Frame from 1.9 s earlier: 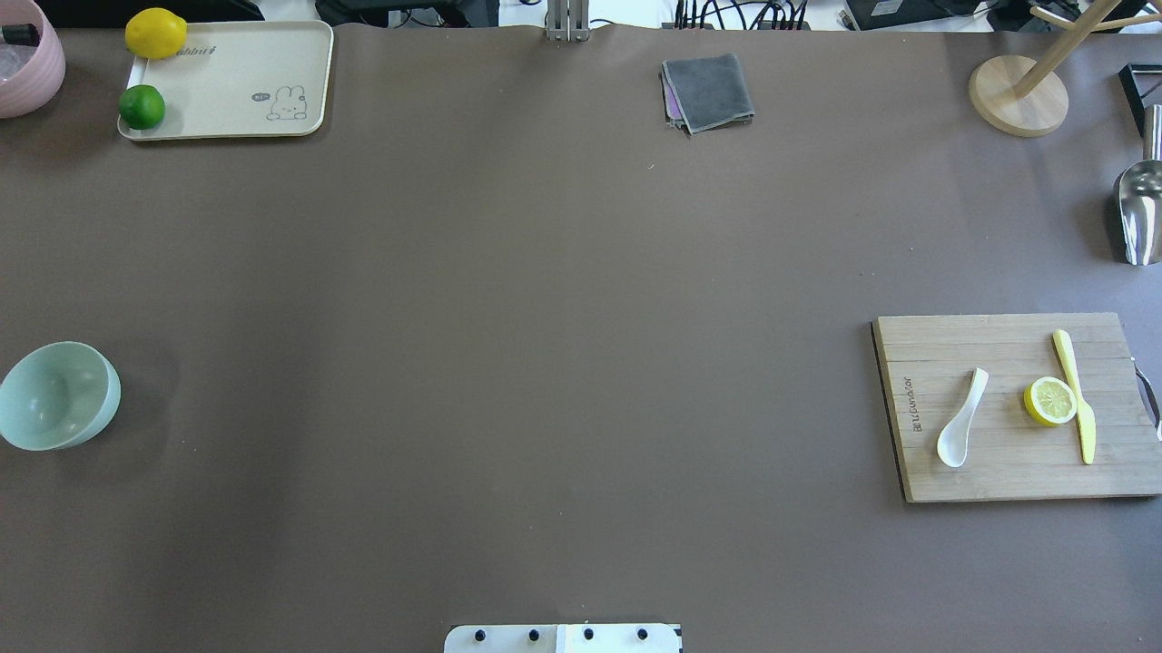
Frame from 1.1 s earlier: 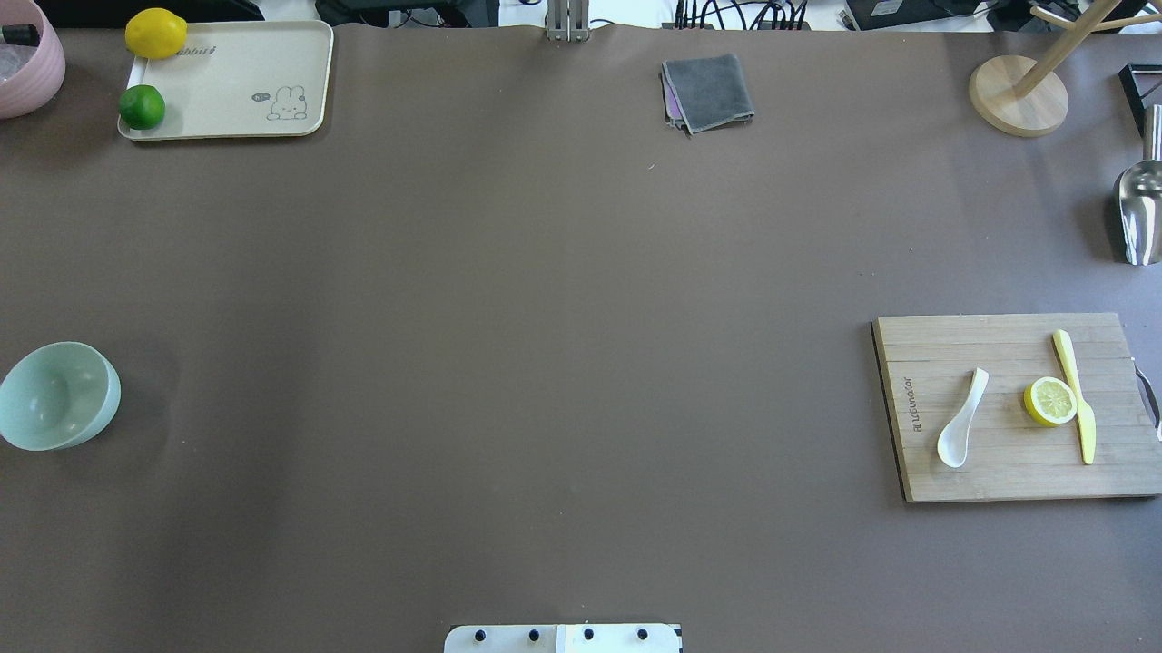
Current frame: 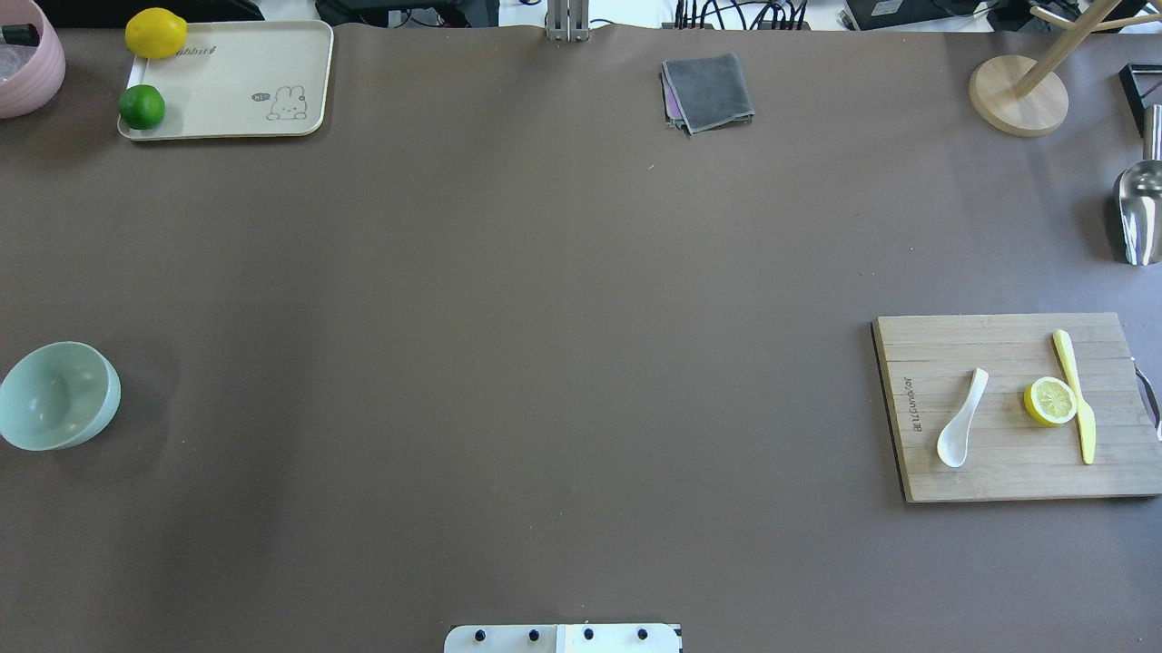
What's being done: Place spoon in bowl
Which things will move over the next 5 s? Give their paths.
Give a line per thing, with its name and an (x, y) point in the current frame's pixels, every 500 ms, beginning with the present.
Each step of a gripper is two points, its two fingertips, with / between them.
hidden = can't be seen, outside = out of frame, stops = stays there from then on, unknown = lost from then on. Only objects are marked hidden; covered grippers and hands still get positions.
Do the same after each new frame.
robot's left gripper: outside outside outside outside outside outside outside outside outside outside/(18, 362) outside/(43, 383)

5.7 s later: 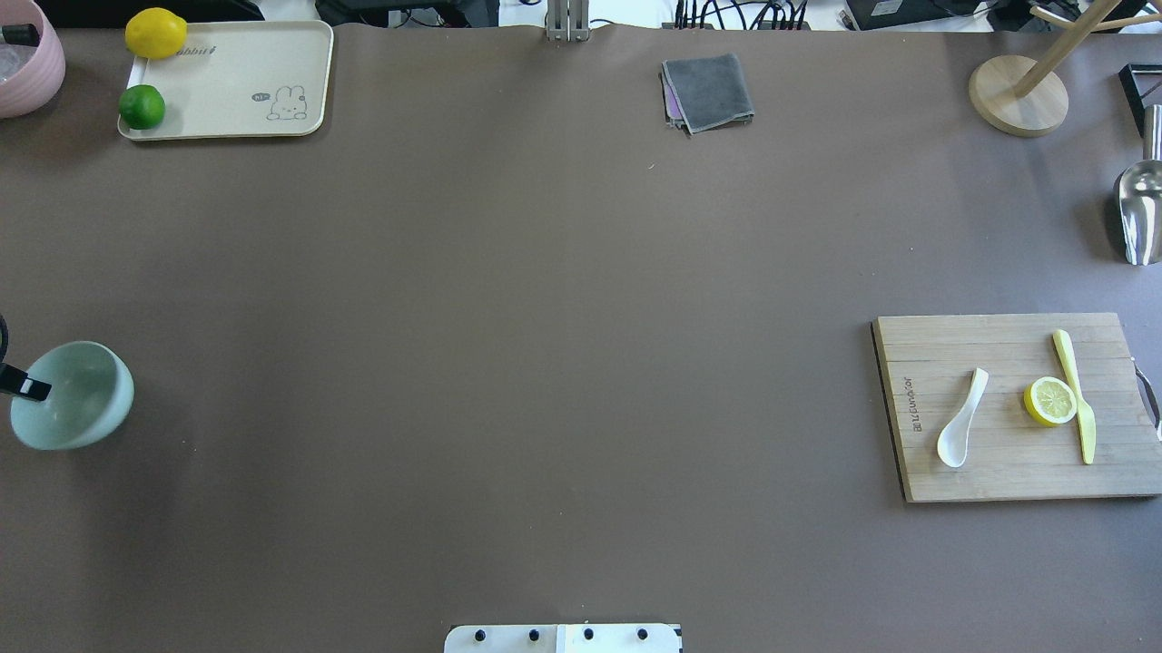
light green bowl: (71, 395) (128, 342) (258, 266) (434, 266) (516, 307) (547, 333) stops
robot's left gripper: (39, 391)/(46, 392) (94, 353)/(96, 353) (227, 284)/(229, 283) (397, 286)/(400, 285) (485, 320)/(488, 320) (501, 346)/(504, 346) (483, 341)/(517, 335) (398, 280)/(464, 272) (303, 241)/(371, 241) (276, 230)/(345, 230) (267, 235)/(336, 234)
robot's right gripper: outside outside (1148, 247)/outside (1082, 248)/(1154, 261) (1036, 254)/(1114, 273) (1025, 255)/(1103, 276) (1021, 257)/(1099, 277) (1006, 266)/(1084, 284) (970, 292)/(1048, 317) (987, 330)/(1060, 357) (967, 350)/(1037, 381)

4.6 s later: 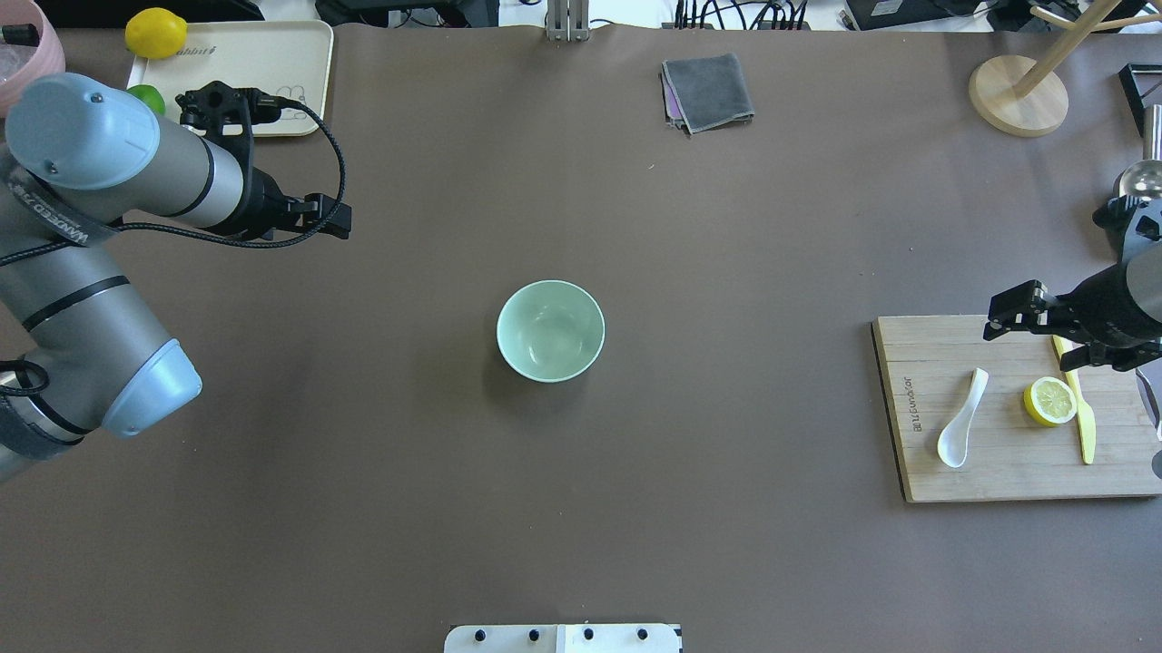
white ceramic spoon: (961, 421) (961, 421) (961, 421) (961, 421) (961, 421) (961, 421) (961, 421) (959, 420) (956, 418) (910, 376) (795, 307)
robot's left gripper: (274, 231)/(343, 231) (266, 235)/(335, 235) (263, 235)/(333, 234) (265, 234)/(334, 234) (265, 234)/(335, 234) (269, 234)/(339, 234) (273, 233)/(343, 234) (273, 233)/(342, 233) (271, 229)/(341, 230) (269, 229)/(338, 236) (242, 215)/(311, 228)
robot's right gripper: (988, 334)/(1060, 362) (959, 355)/(1029, 387) (943, 373)/(1012, 403) (939, 381)/(1007, 409) (926, 373)/(987, 403) (929, 374)/(982, 400) (939, 379)/(988, 403) (960, 393)/(987, 406) (961, 390)/(972, 396) (917, 337)/(929, 344) (809, 257)/(822, 264)

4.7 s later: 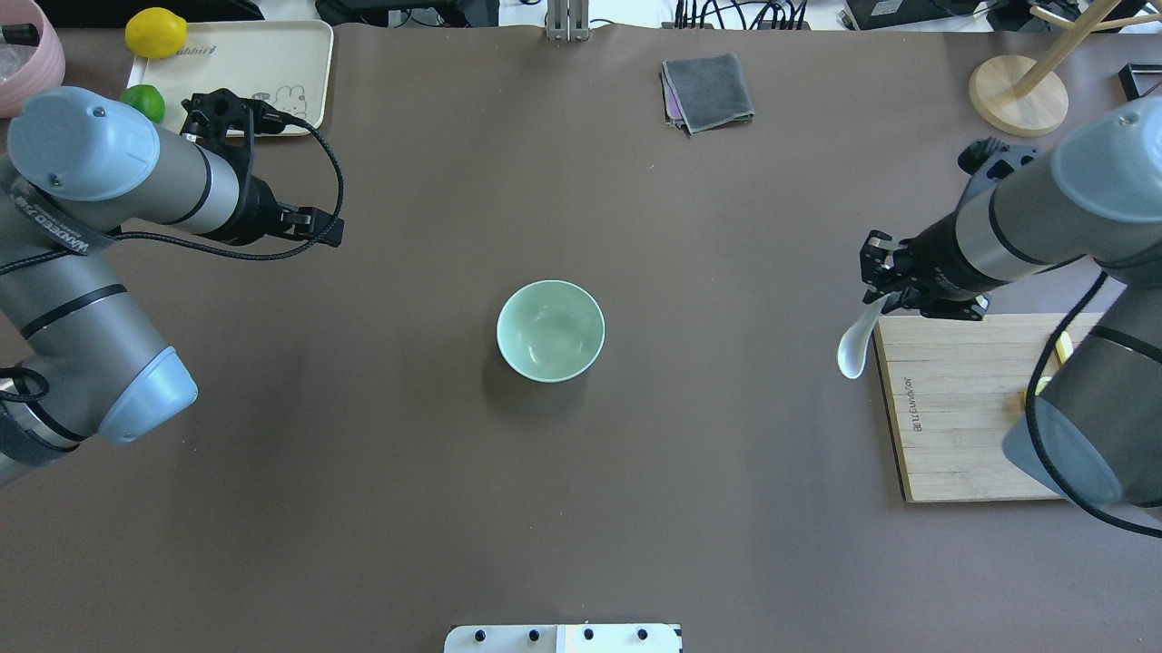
white ceramic spoon: (862, 337) (735, 280) (624, 278) (588, 301) (578, 310) (564, 320) stops
robot's left gripper: (264, 227)/(333, 237) (193, 200)/(262, 216) (118, 190)/(187, 211) (112, 193)/(181, 214) (112, 193)/(181, 216) (110, 196)/(179, 218) (111, 197)/(178, 219) (97, 182)/(166, 204) outside outside outside
robot's right gripper: (866, 296)/(879, 303) (744, 235)/(757, 241) (632, 232)/(645, 237) (594, 259)/(607, 263) (581, 274)/(593, 277) (563, 290)/(575, 293) (542, 279)/(581, 288) (572, 246)/(644, 261) (752, 241)/(830, 242) (948, 251)/(1025, 241) (1114, 274)/outside

